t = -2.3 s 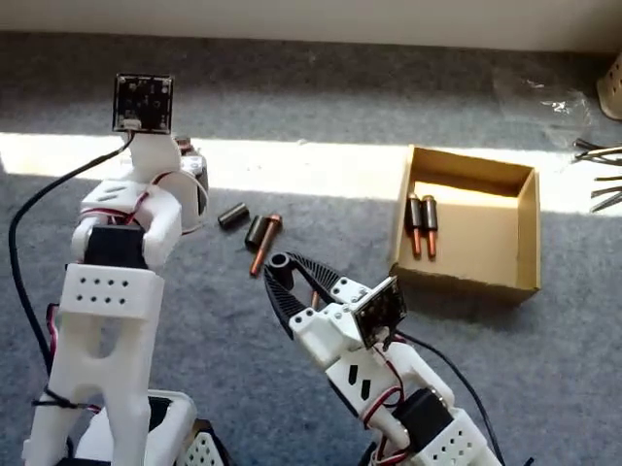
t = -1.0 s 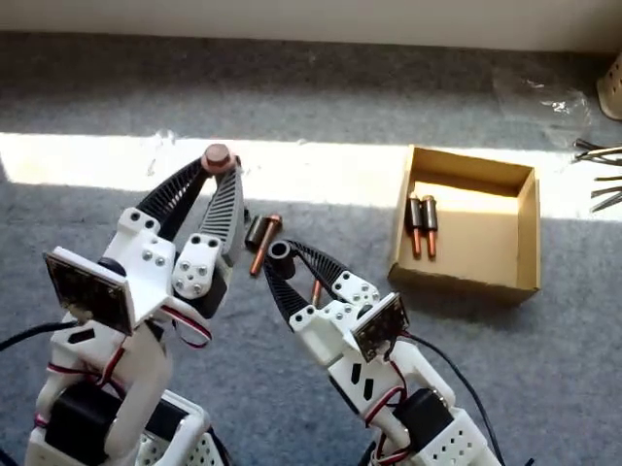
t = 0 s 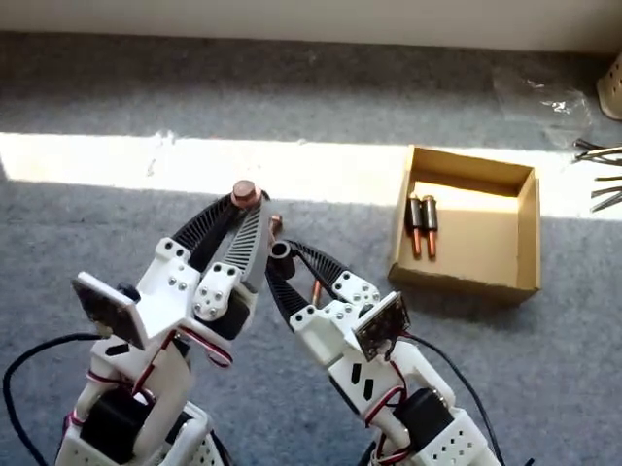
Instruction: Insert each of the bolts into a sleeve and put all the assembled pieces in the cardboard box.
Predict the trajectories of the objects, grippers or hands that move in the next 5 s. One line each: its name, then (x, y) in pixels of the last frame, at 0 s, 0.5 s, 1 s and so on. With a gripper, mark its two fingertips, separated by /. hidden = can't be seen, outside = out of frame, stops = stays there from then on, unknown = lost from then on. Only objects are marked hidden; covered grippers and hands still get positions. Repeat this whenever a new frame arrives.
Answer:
copper flange bolt: (249, 210) (253, 211) (258, 213) (262, 217) (268, 224) (275, 231) (280, 237) (282, 249) (282, 262) (297, 258) (336, 245)
black metal sleeve: (282, 259) (282, 259) (283, 259) (283, 259) (283, 259) (284, 259) hidden hidden (283, 262) (297, 258) (336, 244)
left gripper: (236, 194)/(265, 193) (241, 195)/(270, 195) (246, 197)/(274, 197) (249, 202)/(278, 202) (255, 209)/(283, 210) (263, 216)/(290, 217) (269, 221)/(294, 224) (268, 219)/(307, 229) (233, 203)/(286, 214) (165, 194)/(201, 195) (147, 218)/(152, 218)
right gripper: (268, 261)/(291, 243) (269, 261)/(291, 243) (269, 261)/(291, 243) (269, 261)/(291, 243) (270, 261)/(291, 242) (271, 260)/(293, 242) (272, 260)/(295, 241) (272, 260)/(294, 242) (270, 262)/(293, 245) (283, 254)/(308, 240) (323, 238)/(348, 229)

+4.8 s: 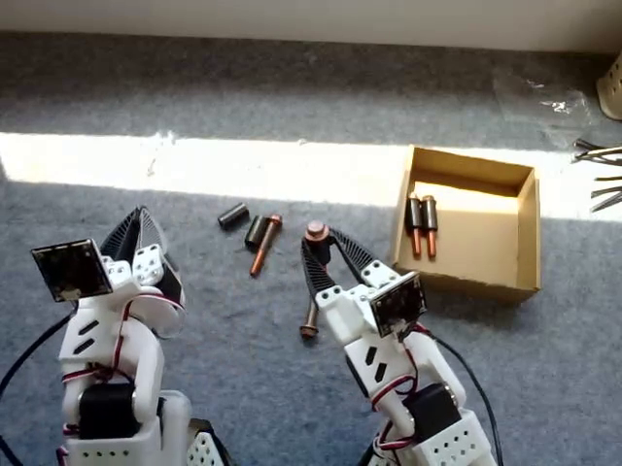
copper flange bolt: (318, 247) (366, 241) (417, 229) (430, 220) (445, 223) (450, 226) stops
black metal sleeve: (318, 246) (366, 241) (417, 229) (428, 216) hidden hidden (452, 215) stops
left gripper: (138, 208)/(144, 208) (156, 230)/(161, 230) (161, 232)/(166, 232) (162, 234)/(168, 234) (162, 234)/(168, 234) (162, 234)/(168, 234) (162, 234)/(168, 234) (161, 235)/(167, 235) (148, 237)/(154, 237) (135, 238)/(141, 238) (121, 240)/(128, 240)
right gripper: (304, 241)/(329, 229) (353, 234)/(379, 226) (404, 222)/(430, 217) (417, 211)/(442, 209) (434, 213)/(457, 213) (440, 216)/(462, 216) (441, 217)/(465, 217) (429, 213)/(460, 212) (379, 210)/(410, 206) (329, 207)/(359, 200) (282, 208)/(312, 200)

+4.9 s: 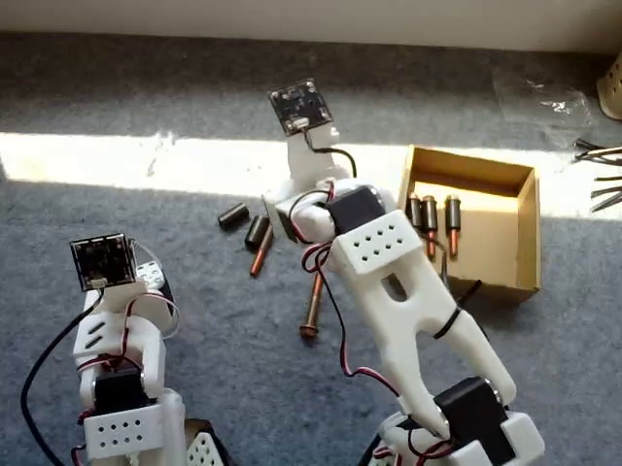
copper flange bolt: (265, 245) (265, 245) (265, 245) (267, 246) (275, 261) (276, 263) (280, 266) stops
left gripper: (124, 239)/(131, 239) (107, 245)/(113, 245) stops
right gripper: (289, 205)/(319, 195) (255, 222)/(287, 219) (242, 235)/(273, 233) (245, 237)/(277, 242) (245, 244)/(282, 249) (251, 251)/(285, 246) (257, 257)/(286, 242) (257, 251)/(284, 234) (253, 245)/(275, 233) (253, 244)/(272, 233) (253, 231)/(272, 221)

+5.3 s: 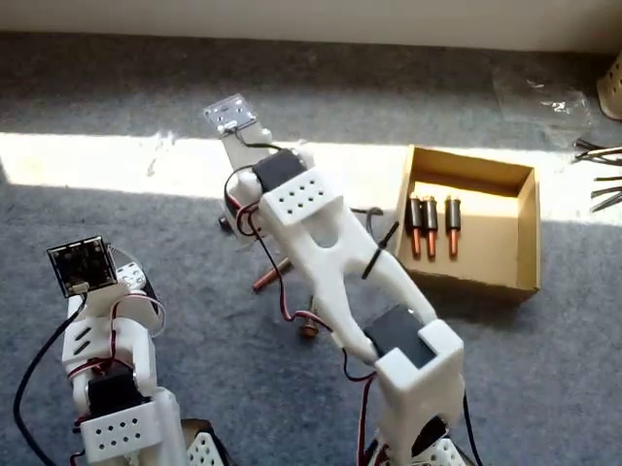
black metal sleeve: hidden hidden (322, 188) (363, 218) (399, 241) (411, 255) (410, 266) (406, 269) stops
left gripper: (103, 245)/(110, 245) (126, 243)/(133, 243) (165, 243)/(171, 243) (213, 241)/(218, 243) (233, 249)/(238, 252) (251, 259)/(256, 263) (255, 256)/(260, 261) (276, 252)/(281, 257) (289, 249)/(299, 258) (288, 246)/(304, 260) (286, 243)/(308, 262)
right gripper: (254, 222)/(273, 213) (283, 193)/(307, 184) (308, 201)/(336, 190) (344, 229)/(376, 218) (381, 248)/(412, 240) (395, 259)/(423, 256) (395, 265)/(422, 266) (392, 268)/(419, 269) (390, 269)/(417, 270) stops

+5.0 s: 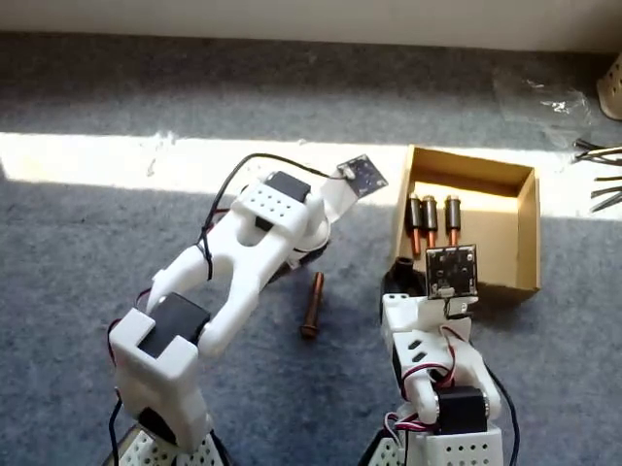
copper flange bolt: (281, 267) (281, 267) (281, 267) (280, 266) (279, 264) hidden hidden hidden (224, 201) (204, 197) (204, 200)
black metal sleeve: (403, 272) (403, 272) (403, 272) (403, 272) (396, 272) (376, 273) (372, 267) (336, 257) (302, 255) (285, 259) (282, 260)
left gripper: (286, 243)/(308, 262) (285, 244)/(306, 265) (284, 245)/(304, 265) (286, 246)/(300, 263) (291, 239)/(301, 251) (298, 217)/(309, 229) (271, 182)/(284, 194) (247, 182)/(262, 196) (216, 183)/(237, 192) (191, 179)/(217, 184) (188, 182)/(214, 184)
right gripper: (389, 273)/(416, 273) (389, 273)/(416, 273) (389, 273)/(416, 273) (389, 273)/(416, 273) (381, 274)/(408, 272) (363, 276)/(388, 271) (358, 271)/(384, 266) (322, 258)/(346, 251) (288, 257)/(312, 247) (271, 261)/(295, 249) (268, 262)/(292, 250)

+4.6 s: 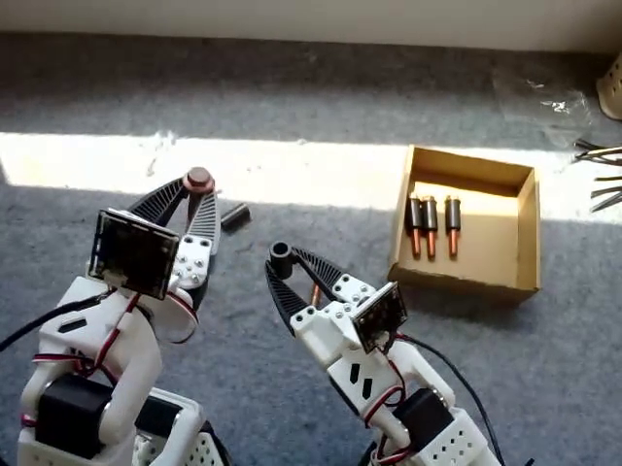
copper flange bolt: (199, 196) (205, 201) (211, 207) (233, 217) (245, 213) (262, 220) (266, 224) (270, 227) (274, 232) (276, 242) (278, 251)
left gripper: (187, 178)/(213, 183) (188, 183)/(215, 185) (189, 188)/(217, 187) (212, 198)/(242, 196) (230, 194)/(258, 194) (250, 203)/(278, 204) (253, 206)/(280, 208) (256, 210)/(283, 212) (259, 214)/(288, 218) (264, 222)/(303, 231) (268, 230)/(319, 244)

